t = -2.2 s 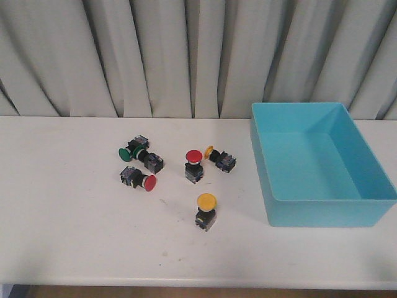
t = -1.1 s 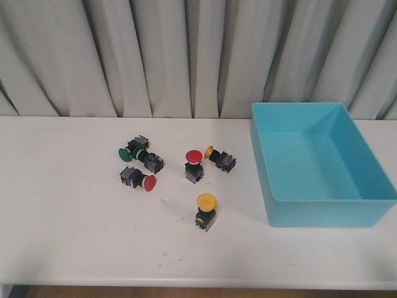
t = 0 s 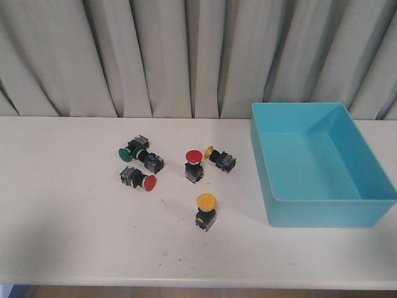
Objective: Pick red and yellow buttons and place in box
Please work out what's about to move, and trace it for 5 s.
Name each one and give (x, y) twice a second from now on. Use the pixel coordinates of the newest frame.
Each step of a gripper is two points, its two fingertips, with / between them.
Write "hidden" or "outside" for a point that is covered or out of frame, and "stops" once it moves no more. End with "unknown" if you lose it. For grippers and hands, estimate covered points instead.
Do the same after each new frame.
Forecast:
red push button: (194, 166) (194, 166) (194, 166) (194, 166) (194, 166) (194, 166) (194, 166) (194, 167) (193, 151) (192, 112) (191, 146)
robot's left gripper: outside outside outside/(18, 212) (95, 174)/(118, 190) (169, 153)/(188, 167) (192, 146)/(209, 159) (189, 158)/(206, 169) (193, 157)/(204, 164) (192, 145)/(203, 152) (186, 97)/(199, 105) (176, 87)/(190, 96)
robot's right gripper: outside outside outside outside outside stops

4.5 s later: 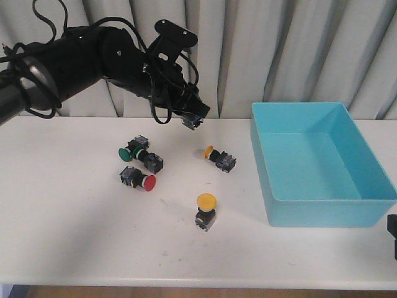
red push button: (192, 112) (191, 146) (189, 180) (191, 207) (203, 205) (216, 202) stops
robot's left gripper: (186, 97)/(199, 105) (176, 87)/(190, 96) (156, 145)/(172, 153) (179, 197)/(195, 201) (199, 191)/(212, 191) stops
robot's right gripper: (396, 227)/outside (396, 226)/outside (396, 226)/outside (396, 226)/outside (396, 226)/outside (396, 226)/outside (372, 223)/outside (291, 237)/(308, 207) (234, 249)/(247, 212) (211, 233)/(224, 199) (213, 224)/(221, 205)

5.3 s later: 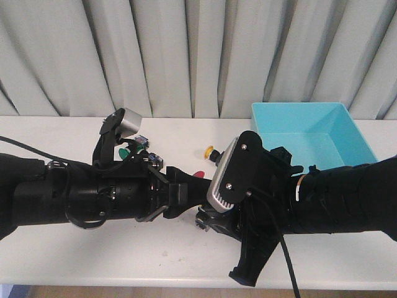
red push button: (216, 202) (225, 210) (325, 182) (386, 169) hidden (315, 188) stops
robot's left gripper: (201, 189)/(215, 190) (194, 193)/(218, 198) (193, 193)/(217, 197) (193, 192)/(217, 197) (193, 192)/(217, 197) (193, 192)/(217, 197) (193, 192)/(217, 197) (193, 192)/(217, 197) (190, 190)/(214, 195) (172, 171)/(194, 194) (195, 177)/(210, 203)
robot's right gripper: (213, 224)/(221, 204) (219, 231)/(225, 213) (335, 199)/(350, 192) (360, 185)/(375, 184) (317, 186)/(329, 185) (310, 201)/(325, 200) (311, 169)/(331, 167) (344, 161)/(369, 159) (370, 232)/outside (374, 232)/outside (374, 232)/outside

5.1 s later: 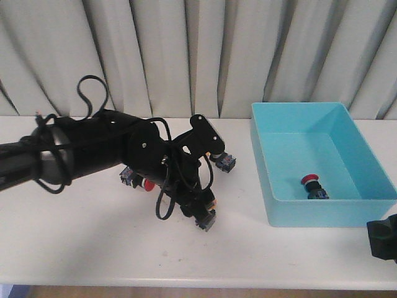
yellow push button: (206, 212) (206, 212) (206, 212) (206, 213) (208, 214) (233, 208) (204, 199) (204, 189) (204, 184) (206, 178) (204, 176)
robot's left gripper: (194, 180)/(209, 204) (205, 194)/(223, 214) (206, 206)/(222, 222) (209, 208)/(220, 218) (209, 209)/(221, 219) (236, 201)/(248, 207) (202, 194)/(211, 195) (203, 172)/(210, 173) (203, 174)/(210, 175) (206, 166)/(213, 166) (206, 165)/(213, 166)
robot's right gripper: (374, 232)/outside (374, 232)/outside (374, 232)/outside (374, 232)/outside (374, 232)/outside (374, 232)/outside (374, 232)/outside (373, 232)/outside (357, 233)/(388, 224) (274, 223)/(292, 196) (207, 202)/(225, 172)

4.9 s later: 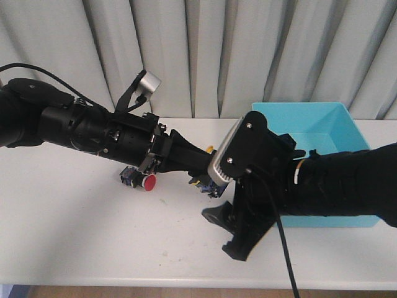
yellow push button: (204, 176) (204, 176) (203, 177) (203, 178) (214, 176) (241, 169) (347, 155) (311, 160) (293, 163) (291, 168) (291, 168)
robot's left gripper: (206, 165)/(213, 166) (206, 165)/(213, 166) (206, 167)/(213, 167) (207, 167)/(213, 167) (206, 165)/(217, 165) (189, 164)/(202, 166) (161, 182)/(174, 193) (161, 184)/(174, 195) (161, 188)/(173, 199) stops
robot's right gripper: (211, 209)/(227, 178) (199, 200)/(215, 168) (201, 199)/(212, 176) (201, 198)/(211, 176) (201, 201)/(212, 179) (242, 195)/(253, 175) (338, 173)/(358, 167) (307, 171)/(323, 168) (287, 168)/(301, 166) (285, 168)/(301, 165) (300, 144)/(317, 142)

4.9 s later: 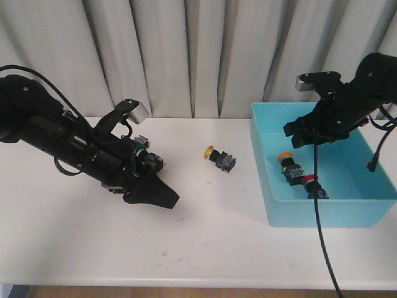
robot's left gripper: (161, 189)/(173, 201) (161, 189)/(173, 201) (162, 189)/(172, 198) (167, 191)/(167, 191) (167, 191)/(167, 191) (142, 173)/(142, 173) (0, 103)/(0, 103) outside outside stops
robot's right gripper: (294, 145)/(311, 143) (341, 173)/(363, 169) (380, 218)/outside (388, 215)/(388, 215) (388, 220)/(388, 220) (388, 220)/(388, 220) (388, 221)/(388, 221) (388, 221)/(388, 221) (387, 222)/(387, 222) (387, 223)/(387, 223) outside

